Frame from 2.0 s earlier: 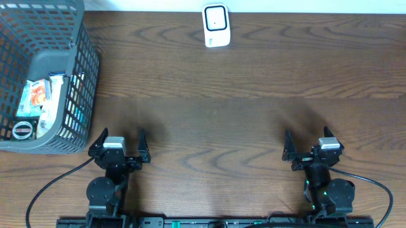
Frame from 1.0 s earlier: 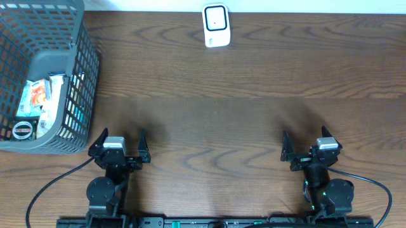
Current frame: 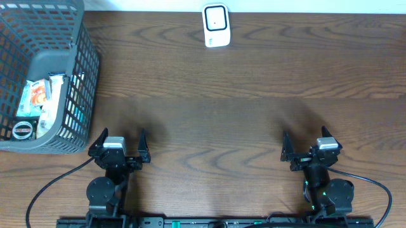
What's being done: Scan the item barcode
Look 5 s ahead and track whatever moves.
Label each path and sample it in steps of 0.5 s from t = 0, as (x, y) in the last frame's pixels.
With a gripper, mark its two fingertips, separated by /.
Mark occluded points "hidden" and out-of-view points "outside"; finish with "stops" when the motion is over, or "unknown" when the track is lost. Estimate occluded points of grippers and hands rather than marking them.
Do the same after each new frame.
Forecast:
robot's left gripper: (108, 129)/(141, 130) (108, 129)/(141, 130) (108, 129)/(141, 130) (108, 129)/(141, 130) (108, 129)/(141, 130) (128, 129)/(156, 133) (133, 121)/(159, 137) (102, 111)/(141, 133) (65, 38)/(119, 48) outside/(32, 5) outside/(21, 17)

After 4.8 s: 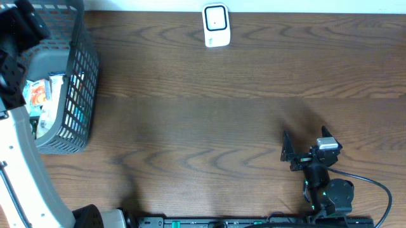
white snack bag with blue edges: (56, 106) (56, 106) (56, 106) (56, 106) (56, 106) (56, 106) (56, 106) (56, 106) (64, 98) stops
small orange tissue pack: (40, 92) (40, 92) (40, 92) (40, 92) (40, 92) hidden hidden hidden (49, 95) stops
robot's left gripper: outside/(29, 14) outside/(14, 33) outside/(25, 51) (15, 85)/(43, 70) (36, 102)/(61, 90) (50, 111)/(74, 101) (57, 112)/(74, 106) (62, 107)/(63, 107) (49, 75)/(50, 75) (18, 49)/(26, 46) (28, 84)/(54, 71)

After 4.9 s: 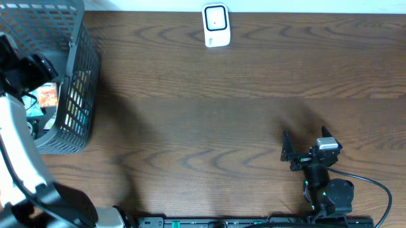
white snack bag with blue edges: (65, 100) (63, 98) (62, 97) (56, 89) (31, 66) (58, 46) (157, 40) (181, 50) (194, 61) (206, 73) (205, 116)
robot's left gripper: (24, 80)/(51, 66) (55, 97)/(79, 89) (64, 106)/(83, 101) (67, 102)/(69, 102) (22, 53)/(24, 52) (18, 8)/(19, 7) (163, 24)/(164, 24) (206, 57)/(207, 57) (210, 70)/(211, 70) (206, 69)/(208, 69) (214, 87)/(225, 86)

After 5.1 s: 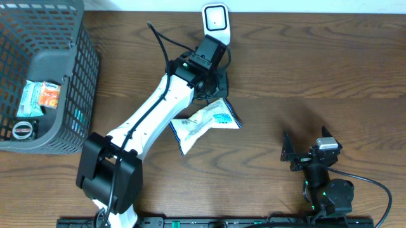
white snack bag with blue edges: (204, 123) (204, 122) (204, 122) (204, 124) (205, 126) (205, 124) (204, 122) (204, 122) (203, 123) (207, 115) (209, 101)
robot's left gripper: (212, 90)/(225, 89) (167, 98)/(184, 100) (166, 117)/(182, 120) (185, 133)/(200, 137) (210, 130)/(224, 134) (209, 114)/(224, 118) (186, 101)/(208, 109) (181, 117)/(207, 132) (188, 118)/(205, 129) (201, 118)/(207, 119) (206, 105)/(211, 103)

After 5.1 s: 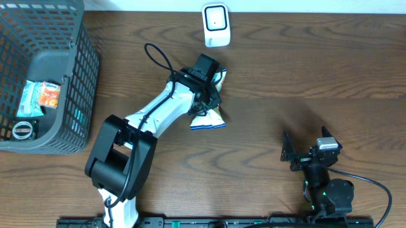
white snack bag with blue edges: (209, 98) (210, 99) (212, 101) (213, 103) (213, 103) (215, 103) (219, 101) (216, 96) (213, 94) stops
robot's left gripper: (206, 105)/(212, 103) (208, 95)/(223, 89) (196, 77)/(200, 76) (198, 94)/(200, 93) (204, 97)/(206, 96) (209, 100)/(212, 100) (219, 103)/(221, 103) (207, 90)/(212, 90) (194, 67)/(216, 68) (183, 74)/(206, 75) (180, 80)/(206, 83)

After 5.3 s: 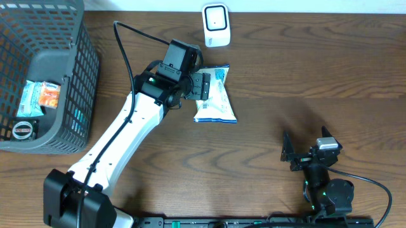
white snack bag with blue edges: (213, 94) (213, 94) (213, 94) (219, 95) (223, 96) stops
robot's left gripper: (180, 79)/(206, 84) (181, 74)/(208, 79) (191, 87)/(215, 90) (208, 98)/(230, 101) (216, 95)/(238, 101) (169, 42)/(199, 47) (58, 21)/(92, 10) outside/(13, 22) outside/(23, 69) (17, 92)/(45, 85) (32, 97)/(53, 95)

